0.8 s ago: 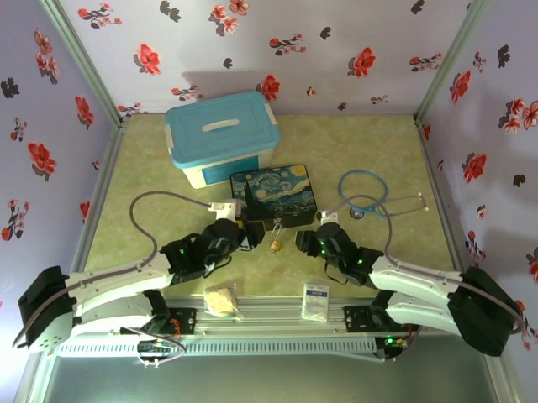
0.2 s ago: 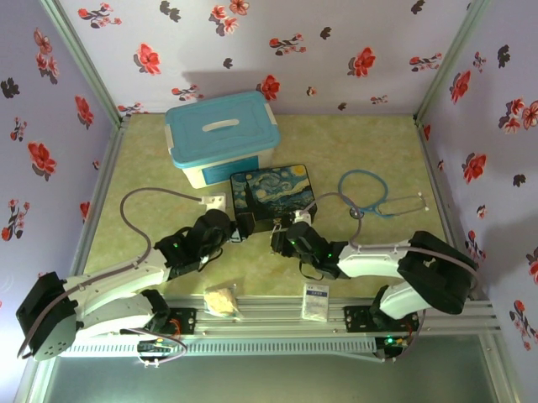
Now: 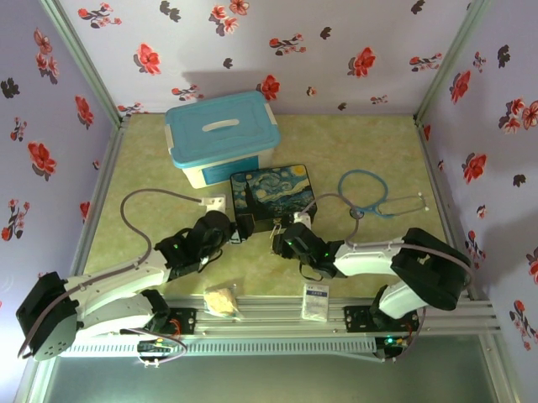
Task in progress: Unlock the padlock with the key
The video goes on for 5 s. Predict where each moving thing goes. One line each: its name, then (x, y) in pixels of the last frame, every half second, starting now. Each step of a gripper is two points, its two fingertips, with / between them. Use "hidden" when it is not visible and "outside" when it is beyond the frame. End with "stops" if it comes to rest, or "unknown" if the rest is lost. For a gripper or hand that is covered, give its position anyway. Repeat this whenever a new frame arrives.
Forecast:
brass padlock with key: (276, 240) (277, 239) (277, 239) (276, 238) (269, 231) (275, 226) (283, 224) (302, 231) (307, 237) (311, 240) (314, 238)
robot's left gripper: (229, 217)/(249, 216) (225, 218)/(245, 217) (218, 209)/(241, 209) (230, 191)/(251, 193) (234, 194)/(249, 195) (234, 193)/(245, 194) (233, 194)/(244, 194) (230, 195)/(242, 195) (227, 195)/(241, 196) (224, 196)/(241, 196) (221, 195)/(242, 196)
robot's right gripper: (277, 239)/(287, 240) (274, 241)/(282, 242) (274, 242)/(278, 243) (270, 239)/(273, 241) (265, 231)/(266, 233) (271, 225)/(273, 227) (278, 216)/(279, 218) (297, 225)/(299, 227) (300, 236)/(303, 238) (309, 241)/(314, 244) (314, 240)/(322, 244)

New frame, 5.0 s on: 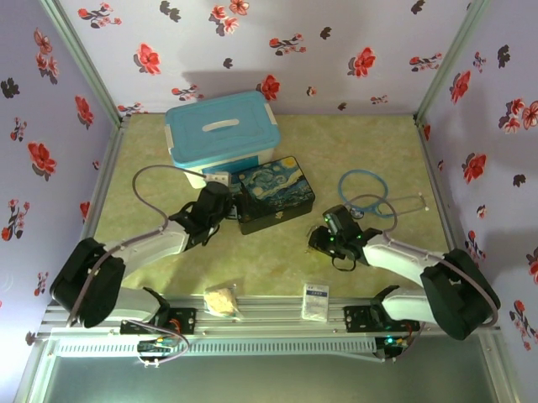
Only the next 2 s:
robot's left gripper: (221, 195)/(242, 196) (202, 183)/(232, 183) (137, 207)/(169, 199) (130, 206)/(160, 197) (140, 192)/(169, 186)
robot's right gripper: (314, 240)/(321, 244) (323, 208)/(348, 211) (373, 186)/(400, 194) (373, 189)/(398, 197) (365, 185)/(393, 193)

